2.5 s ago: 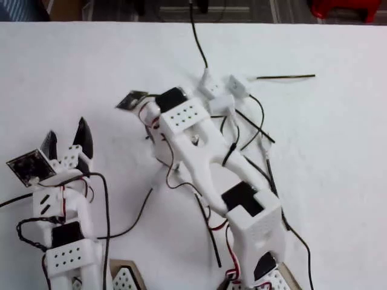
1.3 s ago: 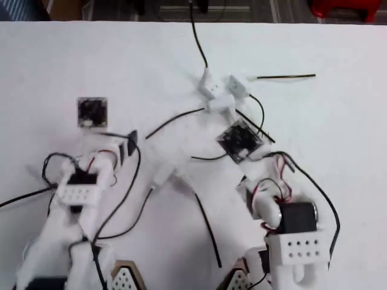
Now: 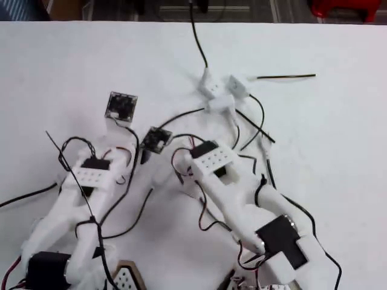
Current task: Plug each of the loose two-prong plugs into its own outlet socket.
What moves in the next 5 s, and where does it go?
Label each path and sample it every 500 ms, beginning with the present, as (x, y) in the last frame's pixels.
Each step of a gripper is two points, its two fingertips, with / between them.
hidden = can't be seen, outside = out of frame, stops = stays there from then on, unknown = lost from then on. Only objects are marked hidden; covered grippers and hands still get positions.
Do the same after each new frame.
left gripper: (120, 153)/(149, 152) (103, 150)/(133, 145) (70, 149)/(98, 140) (70, 148)/(99, 140) (75, 147)/(104, 139) (89, 145)/(119, 138) (89, 145)/(119, 138) (77, 146)/(106, 138) stops
right gripper: (180, 183)/(197, 170) (180, 183)/(195, 173) (181, 182)/(194, 173) (182, 169)/(195, 161) (190, 132)/(203, 122) (207, 138)/(220, 128) (208, 184)/(216, 171) (204, 193)/(210, 180) (196, 192)/(201, 179) (187, 187)/(194, 174) (191, 179)/(198, 167)

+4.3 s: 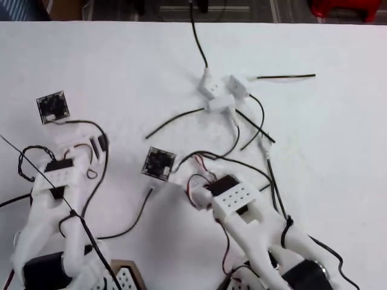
white two-prong plug with black cord: hidden hidden hidden hidden hidden hidden hidden hidden hidden (220, 111) (238, 113)
left gripper: (77, 146)/(106, 138) (77, 146)/(106, 138) (77, 146)/(106, 138) (77, 146)/(106, 138) (77, 146)/(106, 138) (78, 146)/(107, 138) (80, 144)/(109, 135) (89, 139)/(118, 132) (107, 133)/(137, 129) (124, 113)/(154, 112) (155, 88)/(187, 94)
right gripper: (190, 189)/(196, 176) (187, 183)/(194, 170) (197, 173)/(204, 162) (192, 165)/(202, 154) (196, 158)/(206, 148) (194, 153)/(205, 144) (195, 131)/(207, 121) (198, 114)/(210, 105) (201, 112)/(213, 103) (212, 108)/(225, 99) (231, 109)/(245, 102)

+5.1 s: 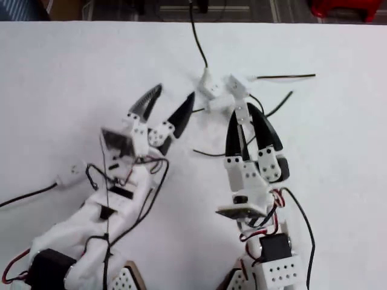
white two-prong plug with black cord: (242, 114) (241, 114) (230, 121) (218, 128) (206, 135) (202, 139) (204, 137) (208, 131) (204, 128) (197, 127) (187, 181)
left gripper: (161, 84)/(195, 91) (166, 108)/(204, 124) (167, 106)/(205, 122) (168, 104)/(205, 120) (169, 101)/(206, 118) (171, 97)/(208, 113) (162, 90)/(199, 104) (158, 89)/(196, 101) stops
right gripper: (234, 109)/(249, 103) (233, 109)/(247, 103) (221, 117)/(234, 109) (209, 125)/(220, 116) (197, 133)/(206, 122) (194, 139)/(202, 128) (197, 137)/(207, 129) (201, 132)/(212, 123) (197, 129)/(208, 121) (191, 128)/(201, 120) (191, 129)/(199, 123)

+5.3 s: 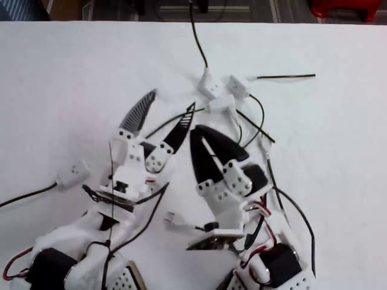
white two-prong plug with black cord: (181, 222) (181, 222) (181, 222) (181, 222) (181, 222) hidden hidden hidden hidden (187, 216) hidden
left gripper: (156, 89)/(195, 101) (122, 92)/(160, 97) (89, 96)/(125, 92) (116, 121)/(144, 141) (158, 178)/(160, 211) (170, 196)/(164, 229) (175, 203)/(165, 233) (180, 210)/(166, 237) (181, 209)/(172, 232) (182, 207)/(178, 227) (180, 191)/(177, 209)
right gripper: (192, 129)/(198, 125) (212, 149)/(220, 144) (232, 169)/(242, 164) (238, 176)/(249, 169) (261, 176)/(272, 170) (273, 178)/(284, 173) (280, 180)/(292, 176) (288, 183)/(299, 179) stops

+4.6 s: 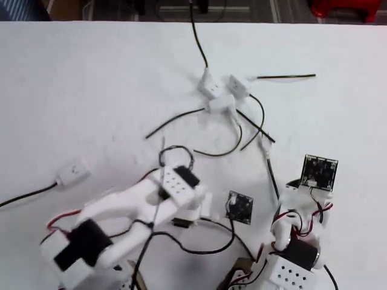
white two-prong plug with black cord: (187, 216) hidden hidden hidden (152, 124) (138, 118) (126, 114) (111, 133) (79, 181) (132, 149) (163, 157)
left gripper: (183, 207)/(179, 226) (179, 187)/(177, 205) (176, 167)/(175, 183) (164, 139)/(172, 151) (151, 111)/(169, 120) (134, 106)/(154, 113) (120, 102)/(141, 107) (105, 114)/(127, 120) (68, 163)/(93, 169) (128, 133)/(149, 142) (161, 146)/(176, 156)
right gripper: (288, 183)/(299, 179) (288, 183)/(299, 179) (288, 183)/(299, 179) (285, 182)/(297, 178) (282, 181)/(294, 176) (272, 182)/(283, 176) (263, 182)/(274, 176) stops

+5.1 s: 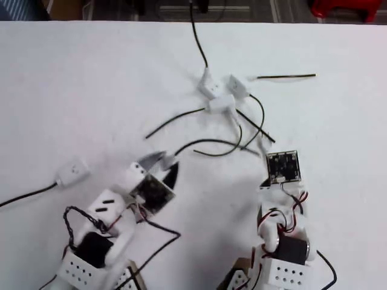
white two-prong plug with black cord: (167, 161) (118, 172) (88, 179) hidden hidden (84, 197) (84, 197) (84, 197) hidden hidden hidden
left gripper: (165, 152)/(178, 162) (111, 165)/(125, 174) (77, 176)/(92, 183) (71, 183)/(88, 187) (63, 187)/(83, 187) (59, 195)/(91, 189) (64, 198)/(102, 193) (70, 197)/(107, 196) (73, 197)/(102, 197) (75, 198)/(94, 198) (83, 163)/(102, 163)

